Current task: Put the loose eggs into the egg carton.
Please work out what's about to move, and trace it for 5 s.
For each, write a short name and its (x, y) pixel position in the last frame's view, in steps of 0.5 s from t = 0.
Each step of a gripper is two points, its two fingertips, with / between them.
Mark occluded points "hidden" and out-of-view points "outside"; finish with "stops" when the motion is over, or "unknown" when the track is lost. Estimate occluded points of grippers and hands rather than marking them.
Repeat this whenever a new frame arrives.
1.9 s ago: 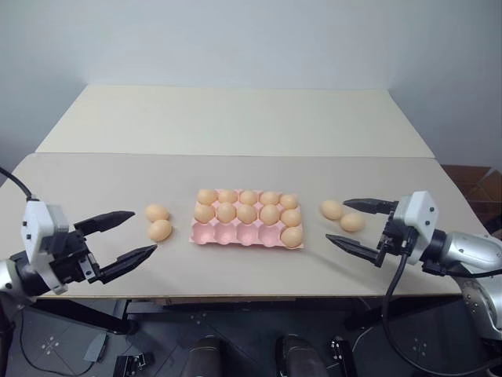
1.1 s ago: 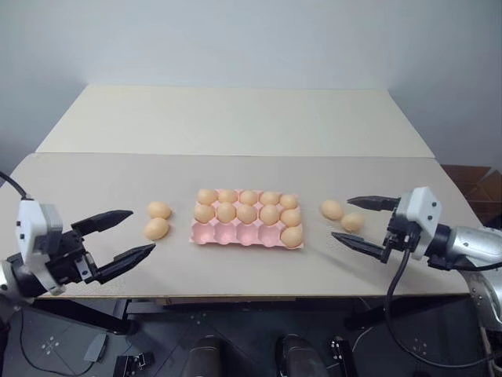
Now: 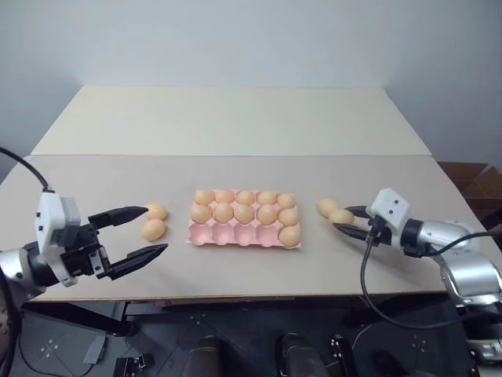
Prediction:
light brown egg: (341, 218) (289, 223) (264, 233) stops
light brown egg: (329, 208) (326, 208) (323, 208) (326, 209) (322, 207) (323, 207) (294, 215) (258, 225) (239, 233) stops
left gripper: (149, 209)/(169, 244) (164, 202)/(180, 238) (176, 204)/(187, 242) (148, 216)/(160, 252) (136, 214)/(151, 249) (142, 212)/(156, 248) (144, 212)/(160, 247) (145, 214)/(164, 247) (142, 216)/(163, 246) (124, 221)/(150, 244) (105, 227)/(136, 241)
right gripper: (344, 209)/(333, 224) (289, 213)/(280, 231) (267, 209)/(253, 238) (344, 202)/(326, 233) (368, 207)/(347, 235) (336, 199)/(317, 217) (301, 199)/(282, 219) (265, 201)/(246, 226) (256, 193)/(237, 224) (292, 200)/(279, 233) (328, 207)/(321, 243)

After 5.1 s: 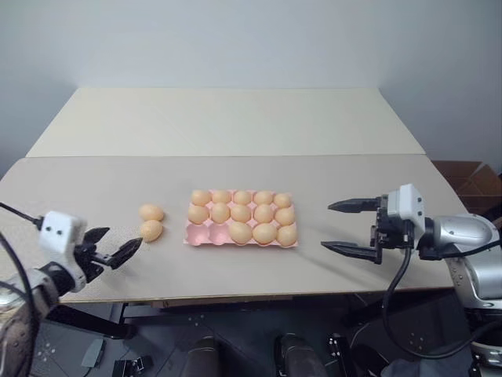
light brown egg: (151, 231) (155, 234) (147, 243) (205, 228) (219, 234) stops
light brown egg: (151, 213) (150, 214) (149, 214) hidden (150, 213) (148, 214) (149, 213) (150, 213) (154, 210) (175, 210) (197, 228)
left gripper: (110, 229)/(143, 238) (141, 227)/(168, 234) (140, 236)/(160, 243) (200, 216)/(220, 231) (194, 210)/(216, 235) (124, 210)/(151, 232) (133, 207)/(158, 225) (143, 205)/(166, 217) (153, 201)/(173, 210) (179, 198)/(194, 214) (185, 201)/(203, 224)

